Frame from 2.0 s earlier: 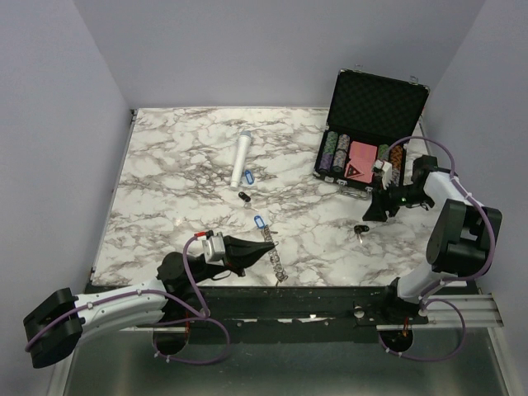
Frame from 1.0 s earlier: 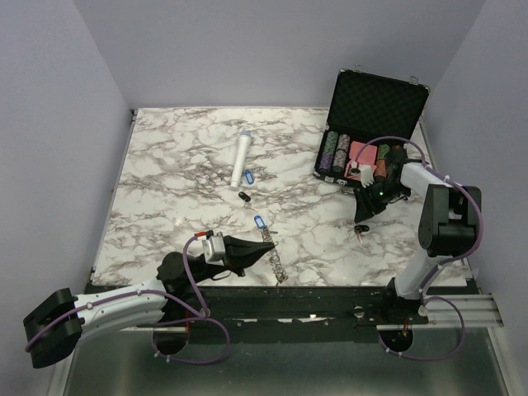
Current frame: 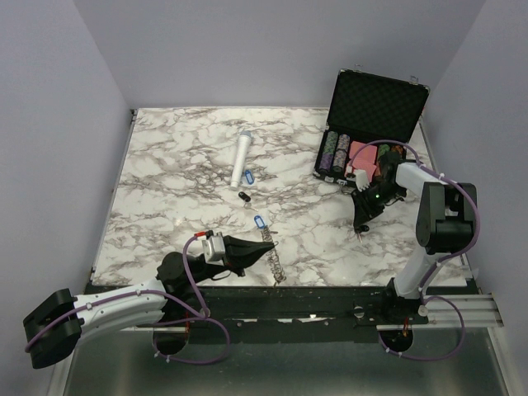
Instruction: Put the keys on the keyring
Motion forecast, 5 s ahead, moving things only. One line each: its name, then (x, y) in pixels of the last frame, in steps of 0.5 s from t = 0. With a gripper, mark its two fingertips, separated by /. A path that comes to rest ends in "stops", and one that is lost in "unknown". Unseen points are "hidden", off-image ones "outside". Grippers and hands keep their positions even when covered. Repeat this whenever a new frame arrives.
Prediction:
large metal keyring with small rings: (273, 256) (274, 257) (275, 257) (275, 257) (275, 257) (275, 257) (275, 257) (276, 251) (286, 252) (290, 250) (292, 247)
key with black tag: (361, 231) (361, 231) (361, 231) (361, 231) (361, 231) (361, 231) (353, 221) (343, 204) (332, 217) (326, 227) (320, 235)
robot's left gripper: (274, 244)/(274, 244) (276, 246)/(276, 246) (275, 245)/(275, 245) (275, 246)/(275, 246) (275, 245)/(275, 245) (275, 245)/(275, 245) (275, 245)/(275, 245) (276, 241)/(276, 241) (288, 242)/(288, 242) (294, 239)/(294, 239) (292, 235)/(292, 235)
robot's right gripper: (355, 226)/(358, 224) (355, 226)/(358, 225) (355, 226)/(357, 225) (356, 226)/(357, 226) (356, 225)/(356, 225) (356, 225)/(356, 225) (352, 220)/(352, 220) (346, 198)/(346, 198) (333, 211)/(333, 211) (326, 222)/(326, 222) (326, 237)/(326, 237)

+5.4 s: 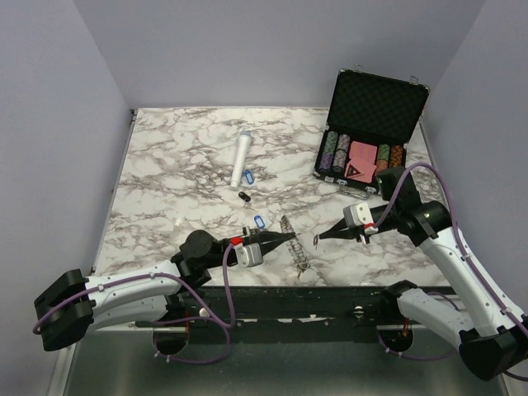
key with black tag: (316, 241) (309, 237) (306, 234) (305, 233) (304, 236) (304, 236) (304, 235) (303, 239) (303, 243) (304, 246) (304, 250)
robot's right gripper: (319, 236)/(319, 236) (309, 231)/(309, 231) (308, 228)/(308, 228) (307, 229)/(307, 229) (307, 230)/(307, 230) (307, 230)/(307, 230) (306, 230)/(306, 230) (306, 235)/(306, 235) (306, 238)/(306, 238) (307, 242)/(307, 242) (308, 245)/(308, 245)

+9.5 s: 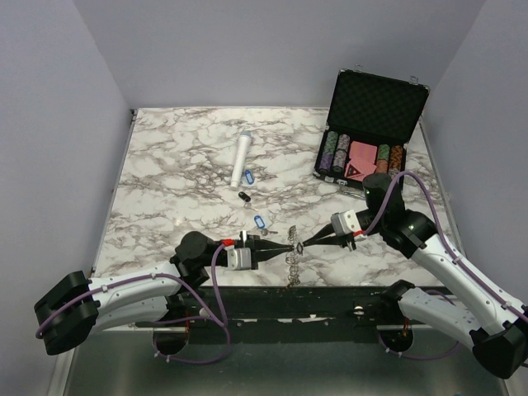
large metal keyring with small rings: (293, 256) (292, 256) (287, 252) (288, 250) (288, 250) (287, 251) (286, 251) (285, 252) (287, 252) (285, 252) (285, 247)
key with black tag: (299, 248) (299, 247) (297, 245) (296, 243) (296, 243) (295, 243) (295, 244) (295, 244) (295, 243) (292, 243) (289, 240)
robot's left gripper: (294, 247)/(294, 247) (293, 247)/(293, 247) (291, 242)/(291, 242) (290, 241)/(290, 241) (290, 240)/(290, 240) (290, 240)/(290, 240) (290, 240)/(290, 240) (289, 241)/(289, 241) (290, 242)/(290, 242) (287, 238)/(287, 238) (287, 232)/(287, 232)
robot's right gripper: (303, 244)/(303, 244) (302, 242)/(302, 242) (301, 240)/(301, 240) (300, 238)/(300, 238) (299, 237)/(299, 237) (298, 237)/(298, 237) (297, 238)/(297, 238) stops

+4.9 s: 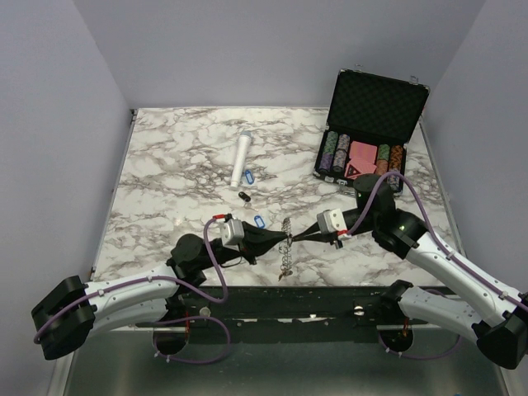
large metal keyring with small rings: (285, 247) (281, 243) (281, 248) (283, 249) (282, 250) (283, 251) (293, 245) (300, 247) stops
key with black tag: (290, 241) (286, 236) (285, 240) (286, 242) (286, 243) (287, 242) (298, 239) (304, 238) stops
robot's left gripper: (287, 233)/(287, 233) (281, 229)/(281, 229) (282, 235)/(282, 235) (283, 237)/(283, 237) (283, 237)/(283, 237) (277, 233)/(280, 246) (274, 217)/(281, 241) (293, 223)/(297, 235) (302, 228)/(304, 238) (303, 232)/(304, 239) (304, 236)/(304, 237)
robot's right gripper: (293, 239)/(293, 239) (295, 245)/(293, 237) (289, 243)/(287, 235) (287, 241)/(285, 237) (285, 238)/(285, 238) (286, 238)/(286, 238) (298, 233)/(298, 233) (304, 234)/(304, 234) stops

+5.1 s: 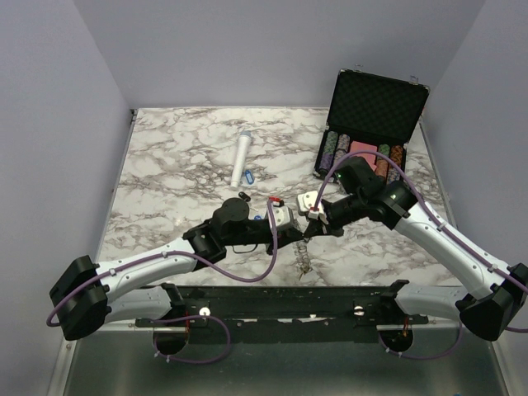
large metal keyring with small rings: (302, 247) (296, 248) (293, 246) (288, 236) (287, 233) (286, 233) (287, 232) (284, 235) (288, 246) stops
key with black tag: (306, 239) (301, 242) (298, 237) (294, 226) (292, 224) (291, 224) (290, 222) (288, 226) (291, 235) stops
robot's left gripper: (304, 236)/(304, 237) (299, 239)/(299, 239) (293, 237)/(293, 237) (288, 220)/(288, 220) (288, 218)/(288, 218) (286, 218)/(286, 218) (285, 214)/(285, 214) (285, 218)/(285, 218) (287, 230)/(287, 230) stops
robot's right gripper: (304, 235)/(304, 235) (304, 235)/(303, 228) (303, 241)/(300, 228) (297, 230)/(296, 216) (294, 217)/(294, 212) (294, 217)/(294, 217) (293, 222)/(293, 222) (296, 228)/(295, 218) (293, 230)/(292, 223) (292, 234)/(292, 231) (291, 233)/(291, 231)

